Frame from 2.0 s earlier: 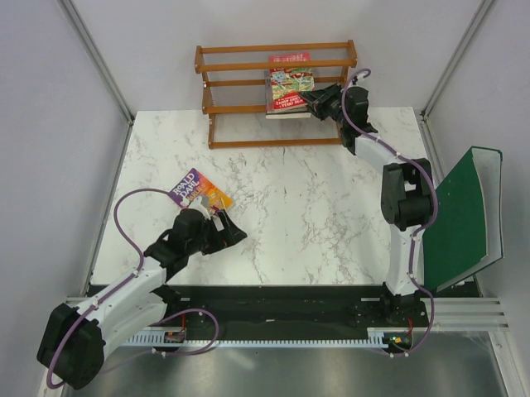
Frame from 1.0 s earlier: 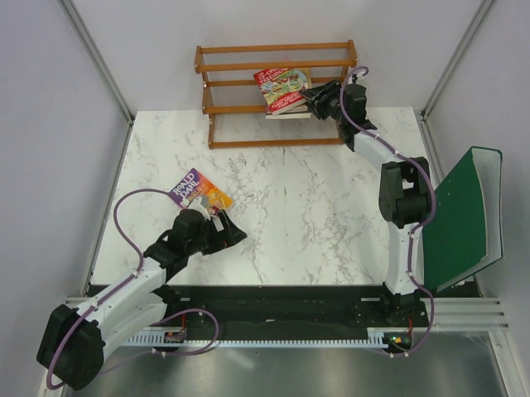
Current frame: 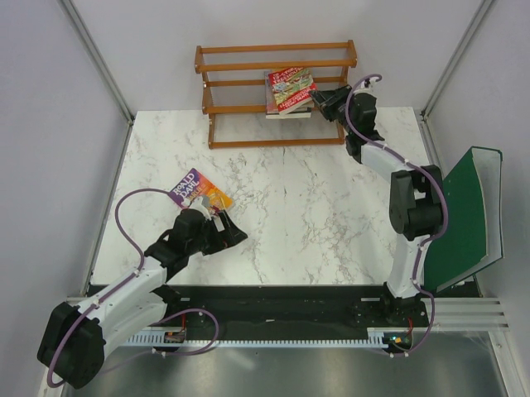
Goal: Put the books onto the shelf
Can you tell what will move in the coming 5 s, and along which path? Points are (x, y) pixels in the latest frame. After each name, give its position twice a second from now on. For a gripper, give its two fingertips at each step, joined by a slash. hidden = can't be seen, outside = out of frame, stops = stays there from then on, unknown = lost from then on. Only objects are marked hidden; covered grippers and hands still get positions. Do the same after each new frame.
robot's left gripper: (225, 242)/(246, 235) (226, 242)/(246, 235) (226, 242)/(246, 235) (226, 242)/(246, 235) (227, 224)/(249, 219) (244, 163)/(268, 158) (253, 135)/(274, 129) (257, 113)/(272, 108) (261, 105)/(273, 100) (262, 109)/(273, 104) (265, 105)/(275, 100)
robot's right gripper: (312, 93)/(313, 95) (317, 95)/(318, 97) (315, 101)/(316, 103) (312, 106)/(317, 115) (316, 99)/(327, 115) (323, 110)/(342, 121) (319, 98)/(335, 107) (315, 96)/(325, 104) (312, 93)/(318, 98) (311, 93)/(314, 95) (307, 95)/(309, 97)

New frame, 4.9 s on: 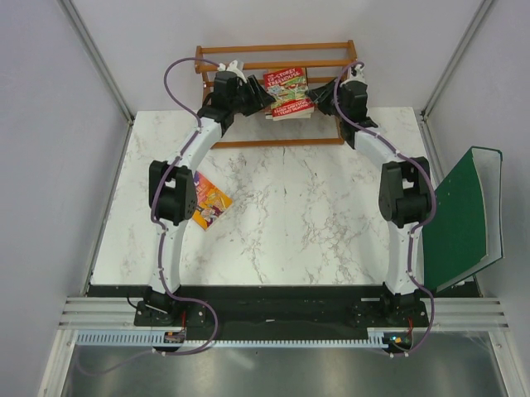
robot's left gripper: (265, 105)/(275, 100) (265, 104)/(275, 99) (265, 105)/(275, 99) (265, 105)/(275, 100) (266, 105)/(276, 100) (265, 106)/(277, 100) (264, 108)/(278, 101) (265, 108)/(279, 101) (265, 108)/(279, 101) (245, 115)/(265, 106) (233, 140)/(254, 132)
robot's right gripper: (307, 93)/(309, 95) (306, 97)/(310, 100) (308, 99)/(313, 104) (313, 98)/(316, 101) (308, 101)/(311, 103) (305, 102)/(307, 104) (312, 101)/(316, 104) (309, 104)/(313, 107) (306, 107)/(309, 110) (314, 103)/(318, 106) (291, 112)/(291, 112)

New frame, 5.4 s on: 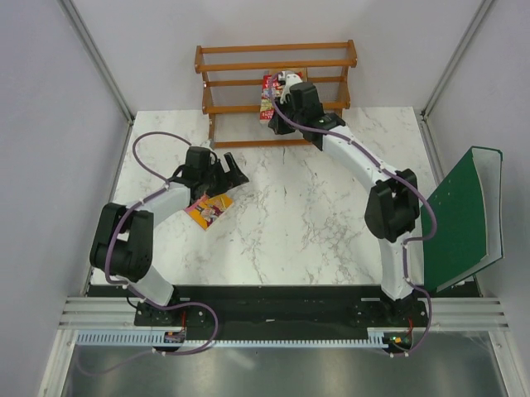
robot's left gripper: (227, 189)/(247, 179) (228, 188)/(248, 179) (229, 187)/(249, 178) (229, 184)/(249, 175) (230, 181)/(250, 173) (254, 120)/(254, 120) (251, 117)/(251, 117) (259, 111)/(259, 111) (265, 106)/(265, 106) (216, 141)/(237, 128) (185, 221)/(204, 202)
robot's right gripper: (270, 125)/(270, 125) (254, 132)/(254, 132) (263, 129)/(263, 129) (272, 121)/(272, 121) (283, 122)/(284, 122) (332, 113)/(338, 115) (323, 111)/(323, 111) (315, 103)/(315, 103) (311, 102)/(311, 102) (317, 125)/(325, 127) (247, 203)/(264, 202)

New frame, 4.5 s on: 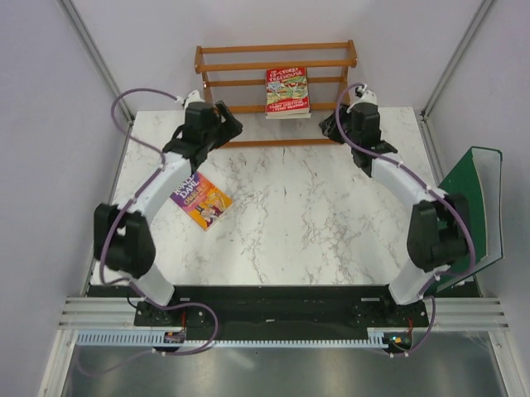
purple and orange Roald Dahl book: (200, 198) (200, 198) (200, 198) (198, 201) (228, 180) (241, 171) (248, 172) (254, 173) (264, 170) (275, 163) (282, 161)
robot's left gripper: (221, 137)/(241, 125) (186, 219)/(205, 200) (186, 233)/(203, 213) (189, 230)/(206, 210) (196, 209)/(213, 194) (224, 214)/(235, 203) (219, 204)/(231, 193) (229, 196)/(241, 186) (254, 186)/(257, 183) (265, 166)/(266, 165) (274, 167)/(275, 166)
robot's right gripper: (320, 124)/(326, 126) (249, 199)/(266, 198) (224, 198)/(238, 199) (218, 211)/(220, 211) (249, 196)/(250, 196) (264, 192)/(265, 193) (273, 186)/(274, 187) (274, 187)/(275, 188) (276, 193)/(277, 194) (299, 210)/(306, 220) (288, 206)/(293, 216)

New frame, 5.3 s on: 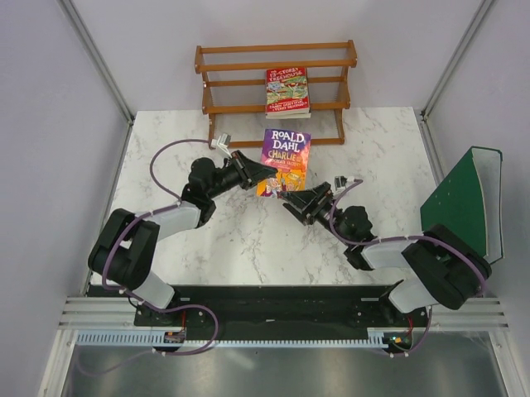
purple and orange Roald Dahl book: (284, 164) (285, 170) (281, 158) (277, 141) (279, 127) (277, 120) (274, 117) (274, 112) (279, 104) (282, 97) (284, 90)
robot's left gripper: (276, 170)/(277, 169) (277, 176)/(278, 175) (244, 187)/(258, 178) (231, 216)/(247, 208) (228, 224)/(244, 216) (227, 228)/(244, 220) (227, 230)/(244, 222) stops
robot's right gripper: (281, 194)/(283, 203) (284, 200)/(284, 202) (283, 184)/(284, 184) (278, 164)/(279, 165) (281, 151)/(282, 153) (280, 147)/(281, 148) (277, 140)/(278, 141) (278, 140)/(279, 142) (284, 125)/(284, 127) (284, 117)/(284, 119) (286, 107)/(286, 109)

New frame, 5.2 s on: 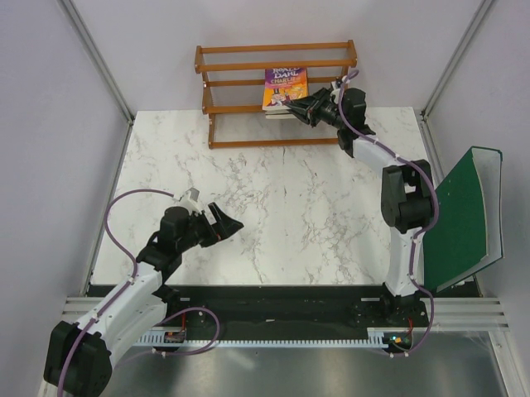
robot's right gripper: (287, 105)/(287, 107) (289, 103)/(289, 105) (291, 102)/(291, 104) (289, 98)/(291, 108) (290, 92)/(294, 111) (298, 116)/(306, 135) (316, 107)/(318, 108) (305, 98)/(305, 98) (301, 99)/(301, 99) (296, 106)/(296, 106) (293, 119)/(293, 119)

